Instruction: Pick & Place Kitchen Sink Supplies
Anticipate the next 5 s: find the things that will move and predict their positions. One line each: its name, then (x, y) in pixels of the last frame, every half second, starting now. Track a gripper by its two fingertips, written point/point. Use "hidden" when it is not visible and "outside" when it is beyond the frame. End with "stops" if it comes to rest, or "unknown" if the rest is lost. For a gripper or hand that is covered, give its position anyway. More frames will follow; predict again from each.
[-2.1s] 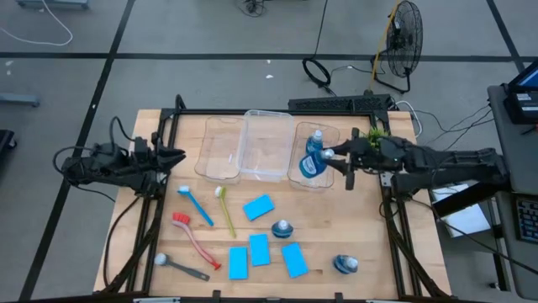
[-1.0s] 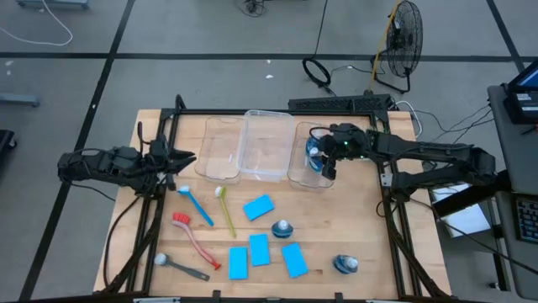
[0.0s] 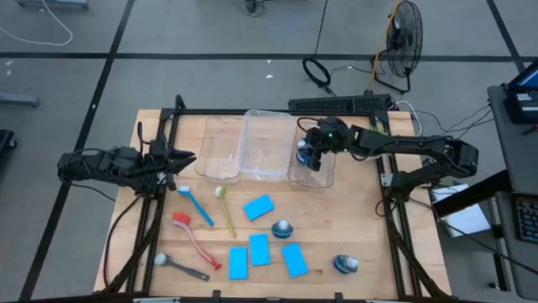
robot's left gripper: (196, 154)/(197, 158) (196, 154)/(197, 158) (196, 154)/(197, 158) (196, 154)/(197, 158) (196, 154)/(197, 158) (197, 155)/(198, 159) (207, 158)/(208, 162) (211, 161)/(212, 165) stops
robot's right gripper: (298, 148)/(299, 142) (298, 148)/(301, 140) (301, 141)/(306, 130) (311, 141)/(315, 128) (326, 174)/(326, 160) (343, 220)/(335, 208) (366, 261)/(356, 248) (362, 264)/(354, 250) (362, 268)/(353, 254) (357, 273)/(347, 256) (350, 273)/(342, 256)

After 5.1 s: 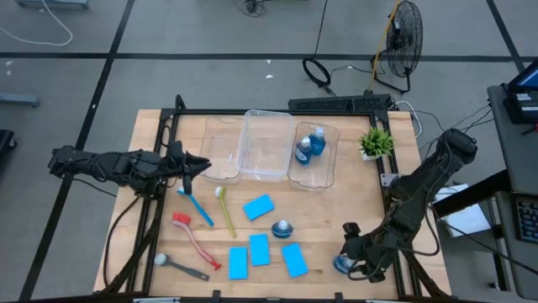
blue dish soap bottle: (346, 264) (344, 264) (343, 257) (340, 244) (332, 212) (326, 172) (324, 149) (324, 154) (324, 159) stops
robot's right gripper: (349, 273)/(341, 256) (347, 270)/(342, 259) (346, 264)/(342, 253) (346, 251)/(341, 240) (351, 222)/(344, 209) (330, 163)/(334, 152) (330, 152)/(335, 143) (326, 155)/(332, 148) (322, 154)/(329, 148) (318, 156)/(324, 150) (317, 157)/(323, 151)

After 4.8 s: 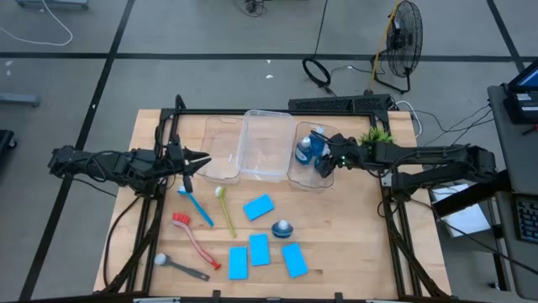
robot's right gripper: (318, 157)/(324, 152) (316, 158)/(324, 150) (317, 155)/(327, 145) (314, 152)/(320, 139) (314, 183)/(311, 165) (306, 203)/(301, 185) (299, 223)/(293, 205) (288, 226)/(283, 208) (288, 233)/(283, 215) (282, 233)/(277, 215) (279, 231)/(276, 215)

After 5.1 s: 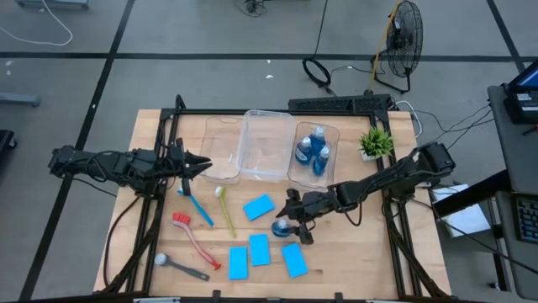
blue dish soap bottle: (282, 229) (283, 224) (288, 204) (295, 191) (301, 178) (308, 165) (304, 167) (302, 166) (302, 167) stops
robot's right gripper: (279, 232)/(276, 218) (278, 229)/(276, 221) (291, 203)/(289, 195) (317, 164)/(319, 156) (311, 161)/(314, 154) (302, 163)/(305, 156) (297, 164)/(301, 158) (298, 162)/(302, 156) (297, 165)/(301, 159) (297, 169)/(301, 162) (297, 172)/(301, 162)

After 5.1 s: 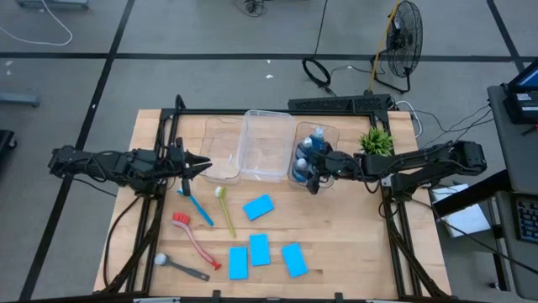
robot's right gripper: (296, 173)/(301, 162) (300, 167)/(304, 155) (313, 172)/(314, 159) (328, 213)/(321, 202) (335, 251)/(328, 242) (330, 261)/(323, 250) (310, 257)/(309, 246) (302, 254)/(305, 245) (304, 260)/(307, 251) (304, 263)/(306, 253) (298, 267)/(299, 257)

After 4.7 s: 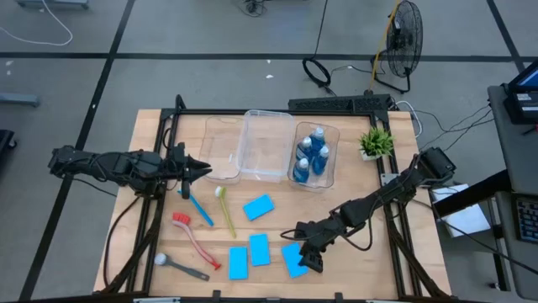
blue sponge: (295, 260) (295, 260) (295, 260) (295, 260) (295, 260) (295, 260) (295, 260) (301, 258) (320, 245) (321, 241) (322, 241)
robot's right gripper: (299, 266)/(300, 256) (294, 265)/(294, 254) (296, 253)/(300, 243) (295, 253)/(301, 245) (297, 254)/(304, 248) (295, 255)/(302, 249) (296, 257)/(302, 251) (314, 247)/(322, 240) (324, 242)/(331, 235) (314, 243)/(320, 235) (311, 248)/(317, 239)

